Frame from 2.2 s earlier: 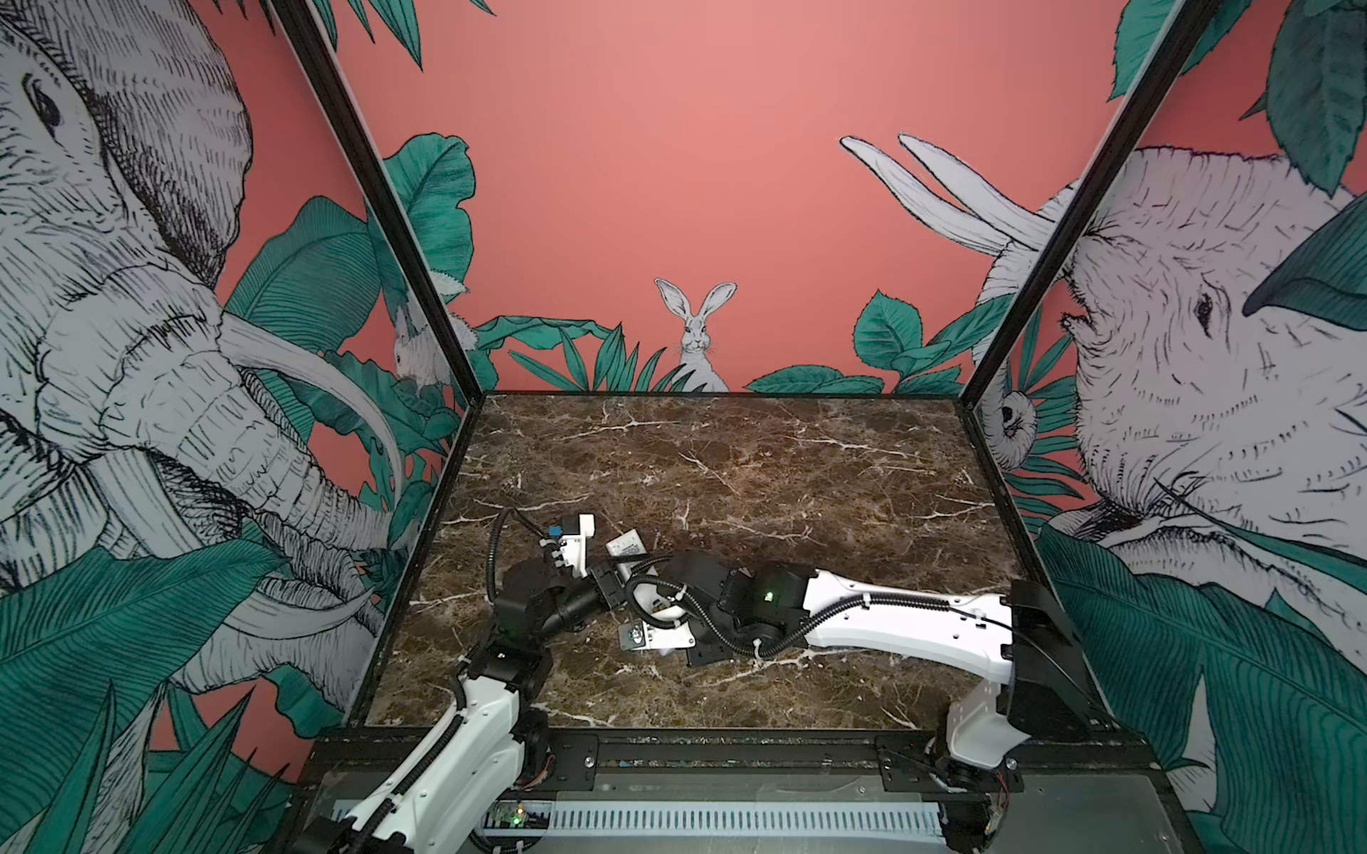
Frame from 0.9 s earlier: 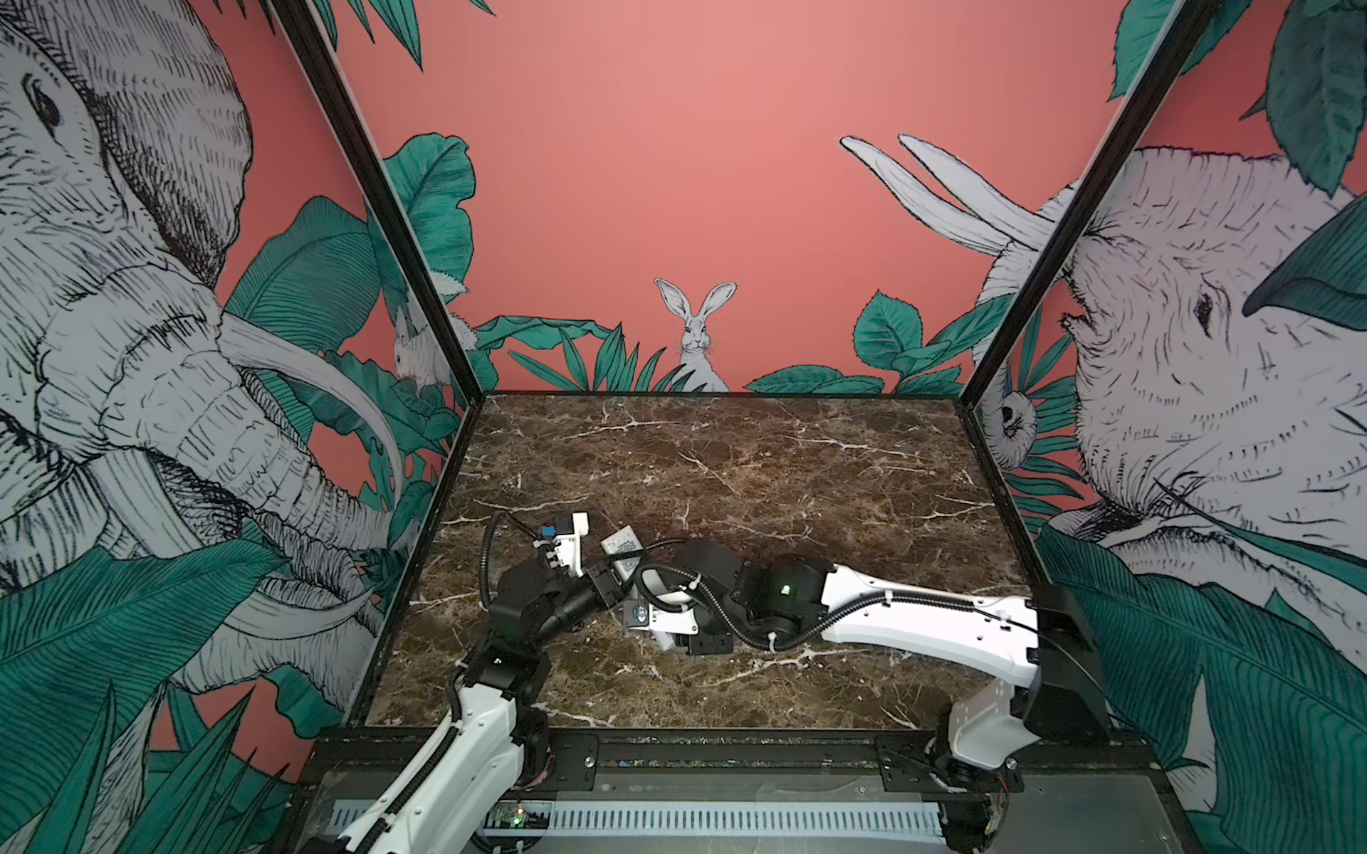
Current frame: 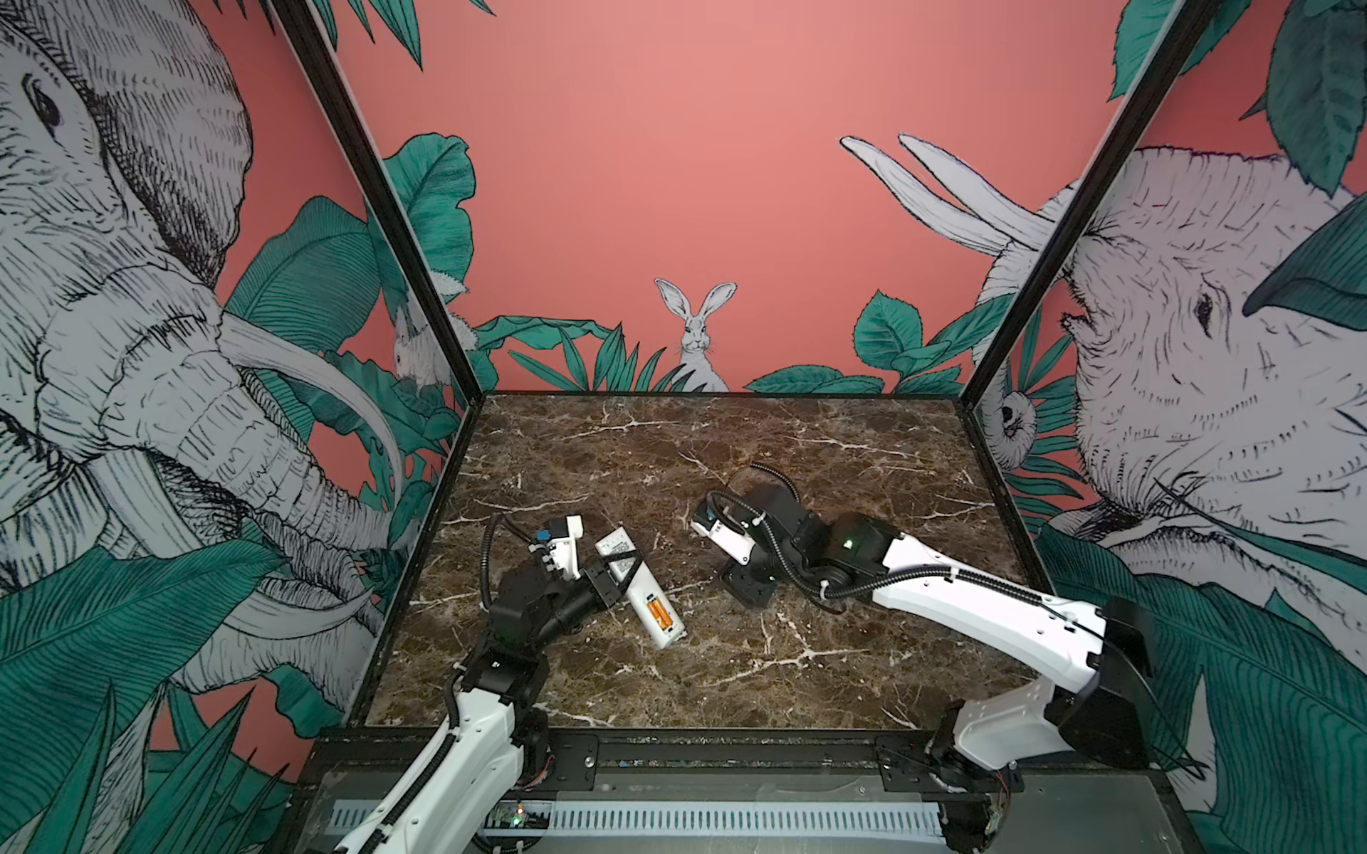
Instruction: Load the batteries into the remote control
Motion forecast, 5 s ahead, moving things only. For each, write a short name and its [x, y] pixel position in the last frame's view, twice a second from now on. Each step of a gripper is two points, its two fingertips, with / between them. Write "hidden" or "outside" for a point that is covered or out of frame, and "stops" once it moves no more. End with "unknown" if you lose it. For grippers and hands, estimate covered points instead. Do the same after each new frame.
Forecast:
robot's right gripper: [717, 580]/[739, 546] [728, 568]/[763, 541] [727, 578]/[761, 553] [731, 580]/[757, 562] [731, 579]/[754, 564] [734, 581]/[753, 569] [736, 579]/[750, 571] [738, 578]/[748, 572] [738, 575]/[748, 570] [735, 564]/[745, 559] [720, 562]/[730, 556]

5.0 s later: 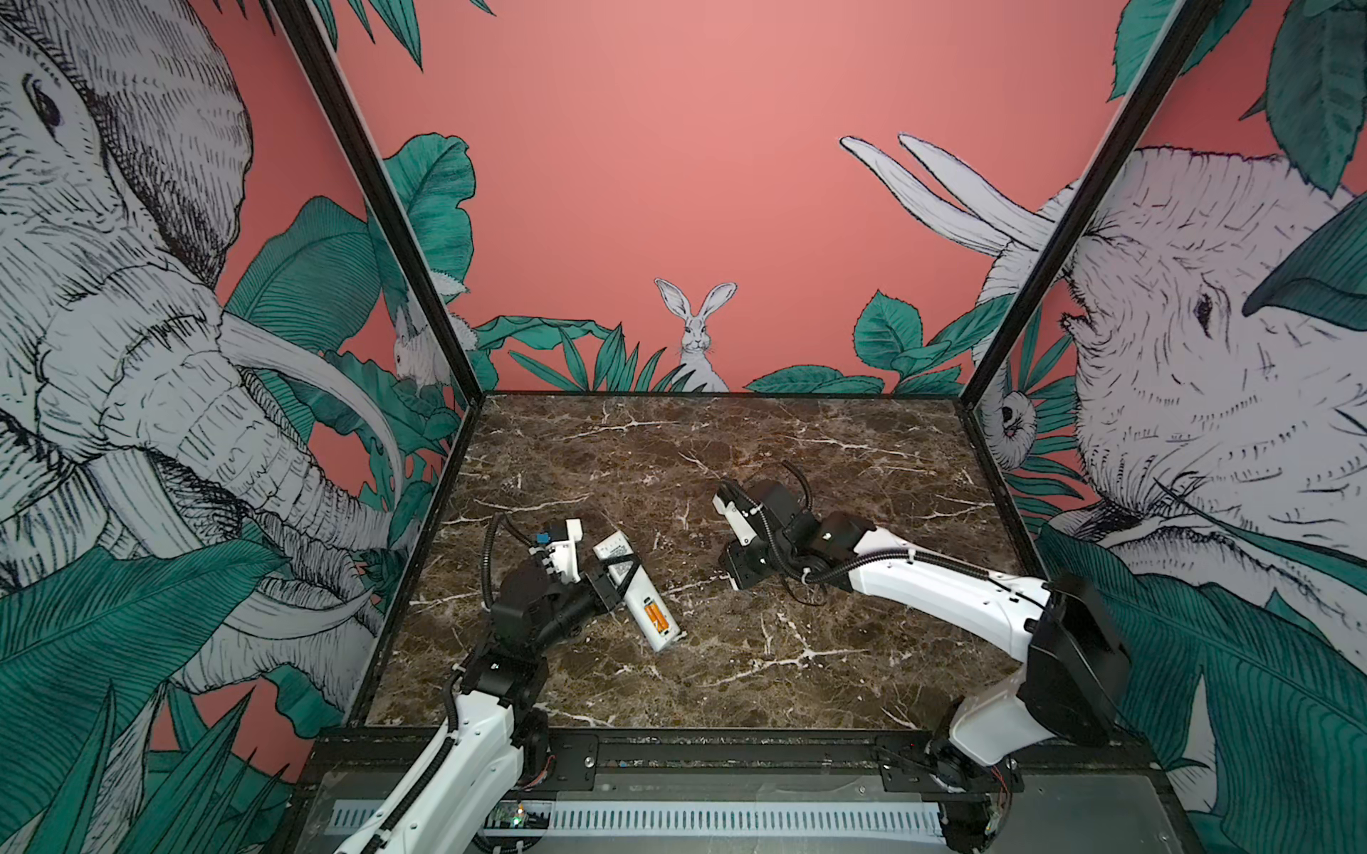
white battery cover: [735, 581] [712, 591] [690, 602] [675, 609] [671, 611] [667, 614] [662, 615] [658, 614] stops
robot's right gripper: [721, 562]/[732, 556] [691, 574]/[701, 567] [665, 582]/[675, 575] [657, 591]/[667, 583] [653, 597]/[662, 589] [648, 596]/[658, 588] [646, 600]/[656, 591] stops

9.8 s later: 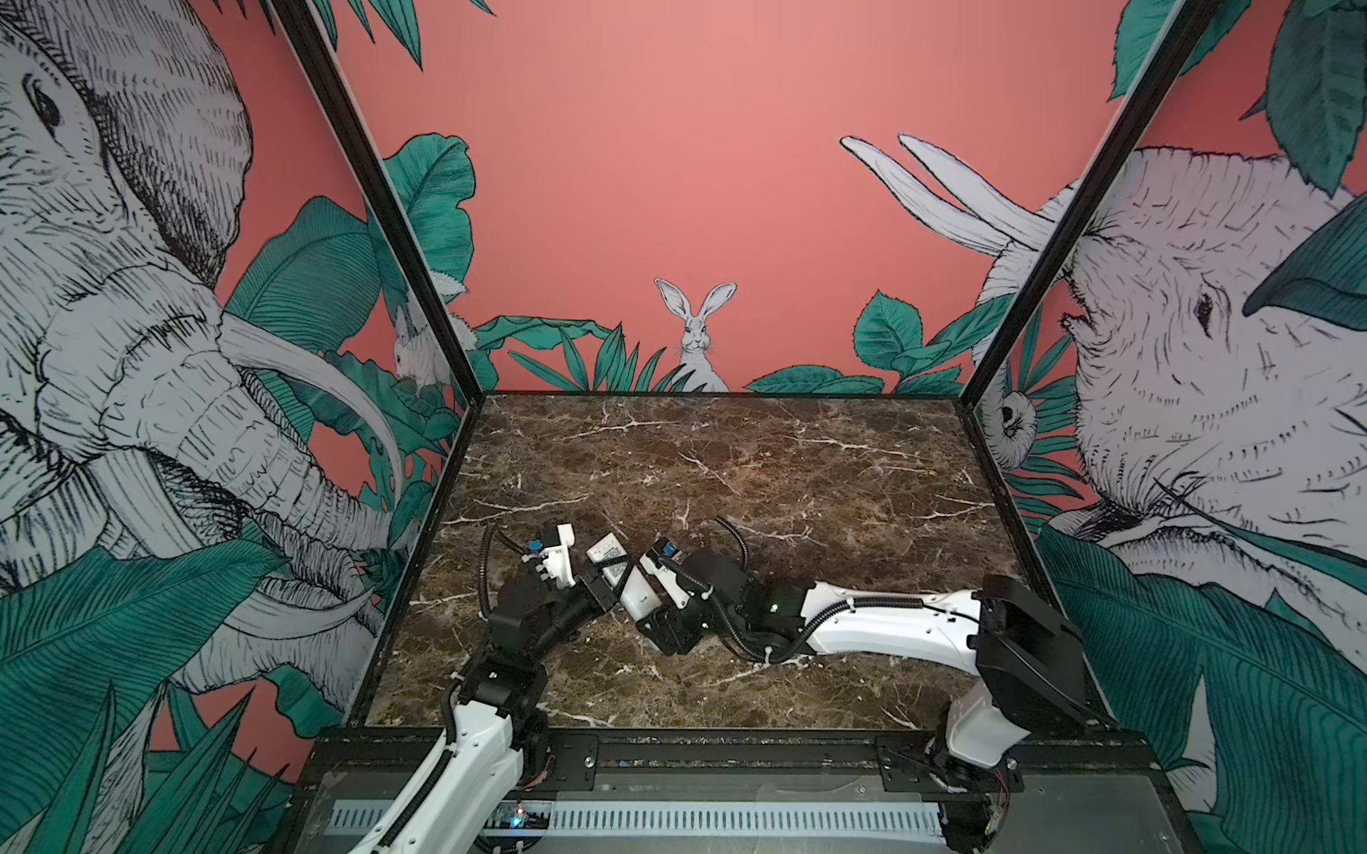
white remote control: [630, 591] [630, 591] [638, 588] [661, 576] [677, 554] [673, 552] [666, 562] [662, 568] [660, 570] [663, 568] [666, 557]
white battery cover: [649, 621] [649, 621] [655, 618] [676, 604] [692, 584] [689, 586] [683, 598] hidden hidden hidden hidden
robot's left gripper: [630, 562]/[635, 559] [630, 563]/[635, 560] [630, 562]/[635, 559] [623, 565]/[640, 556] [624, 554]/[650, 556] [636, 540]/[654, 566] [638, 535]/[650, 579] [661, 541]/[669, 588] [662, 543]/[668, 578] [663, 544]/[667, 569] [669, 534]/[675, 556]
robot's right gripper: [640, 624]/[667, 600] [641, 625]/[661, 607] [641, 624]/[661, 605] [663, 617]/[683, 600] [684, 584]/[702, 568] [681, 592]/[691, 573] [679, 610]/[680, 587] [678, 617]/[675, 593] [676, 618]/[672, 595] [675, 620]/[671, 596] [676, 620]/[674, 584]

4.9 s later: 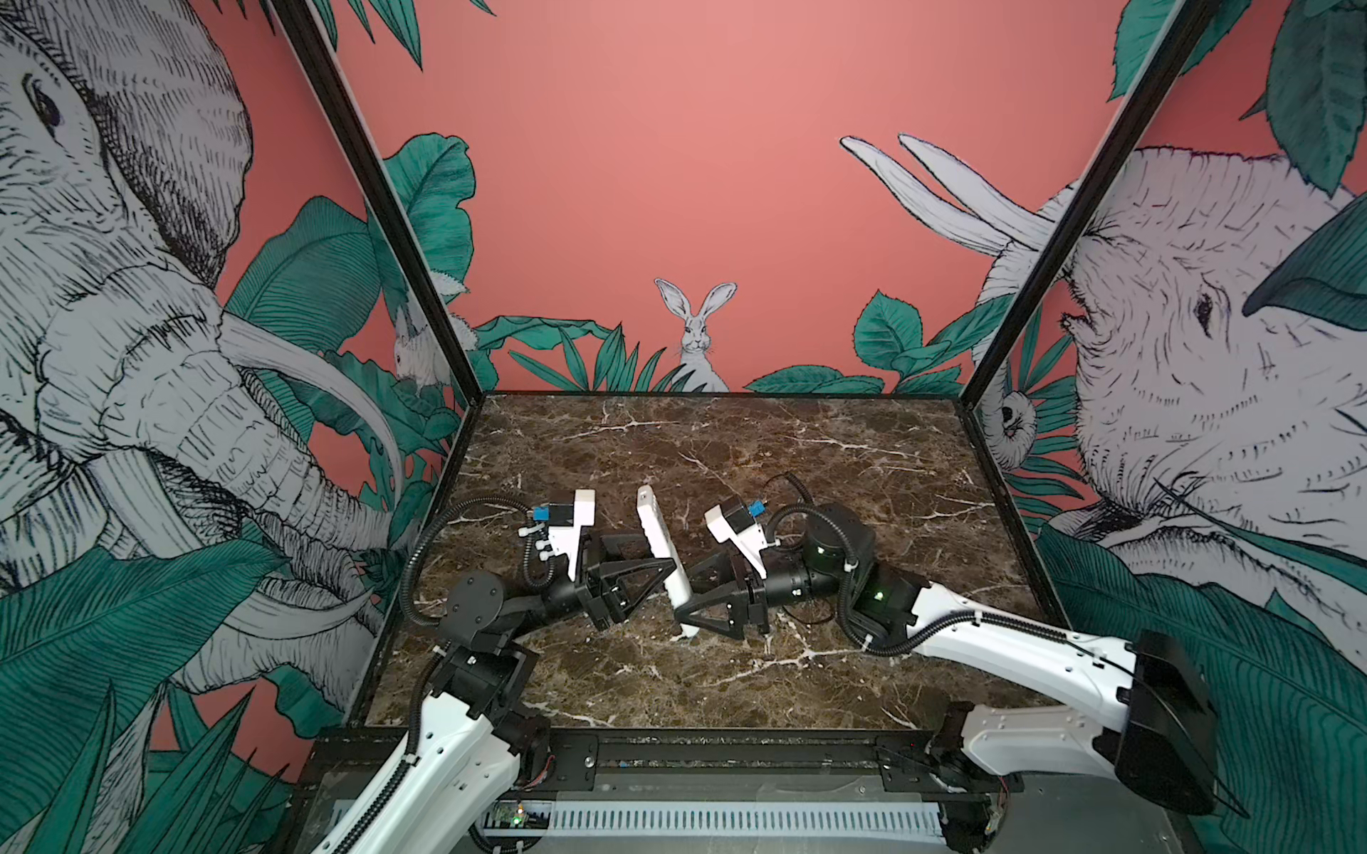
white remote control: [666, 559] [662, 547] [645, 551] [627, 556] [620, 562] [618, 569] [617, 577] stops
robot's left gripper: [669, 536]/[674, 559] [660, 528]/[671, 545] [638, 530]/[659, 537] [614, 542]/[640, 545] [604, 549]/[632, 550] [607, 556]/[634, 557] [608, 565]/[635, 565] [608, 572]/[635, 573] stops
robot's right gripper: [676, 618]/[673, 587] [682, 617]/[688, 572] [697, 609]/[715, 562] [718, 598]/[749, 554] [724, 601]/[760, 558] [729, 600]/[767, 559] stops

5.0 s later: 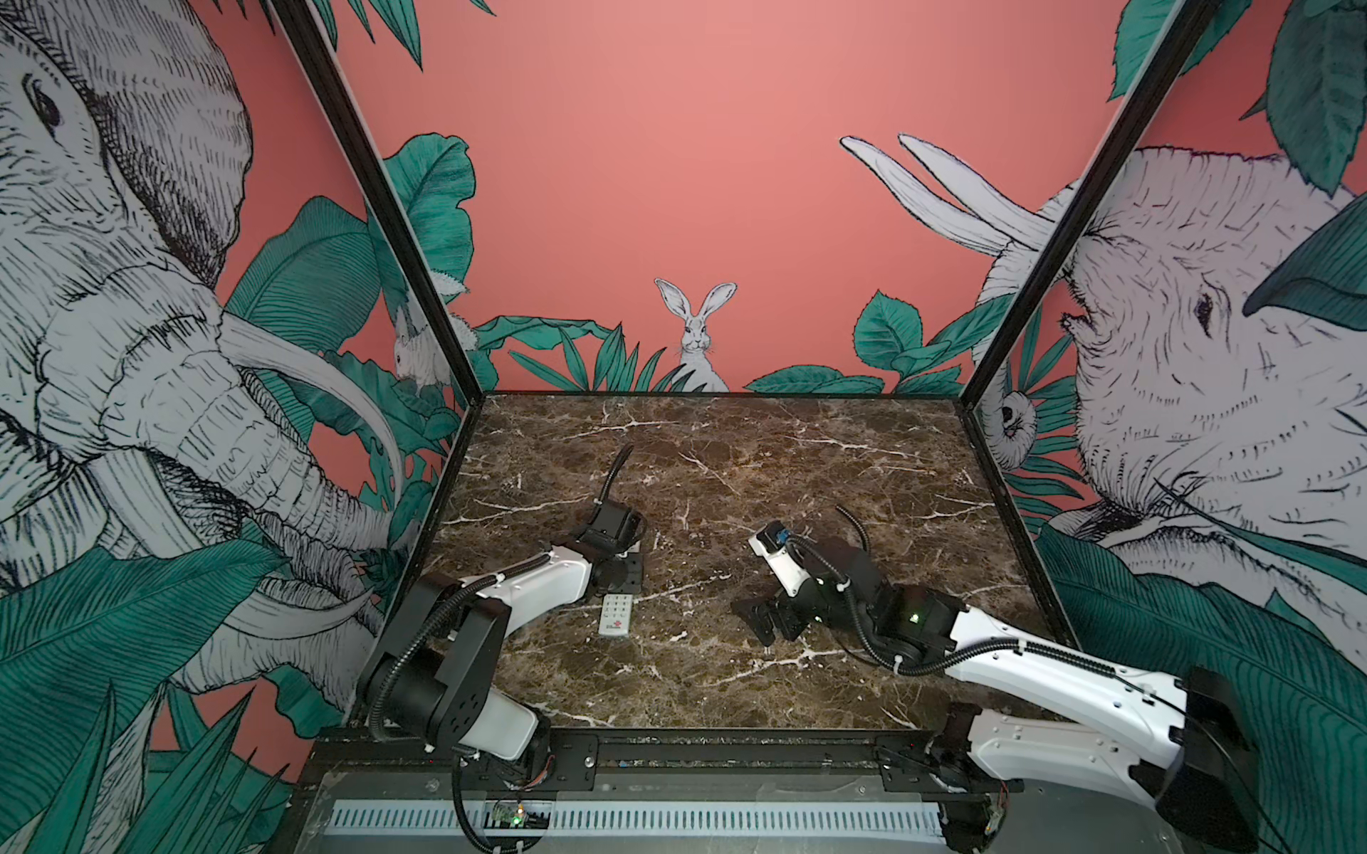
robot's left gripper: [609, 576]/[635, 576] [610, 574]/[636, 574] [603, 573]/[644, 573] [595, 563]/[646, 562] [542, 552]/[601, 547] [509, 554]/[569, 548] [498, 536]/[555, 530] [508, 520]/[561, 516] [521, 505]/[573, 506] stops
robot's right gripper: [734, 604]/[773, 565] [737, 602]/[778, 563] [738, 602]/[779, 564] [743, 595]/[785, 559] [788, 579]/[838, 549] [864, 546]/[926, 541] [888, 529]/[947, 529] [884, 519]/[940, 520] [882, 510]/[938, 510] [897, 511]/[953, 517] [896, 510]/[951, 518]

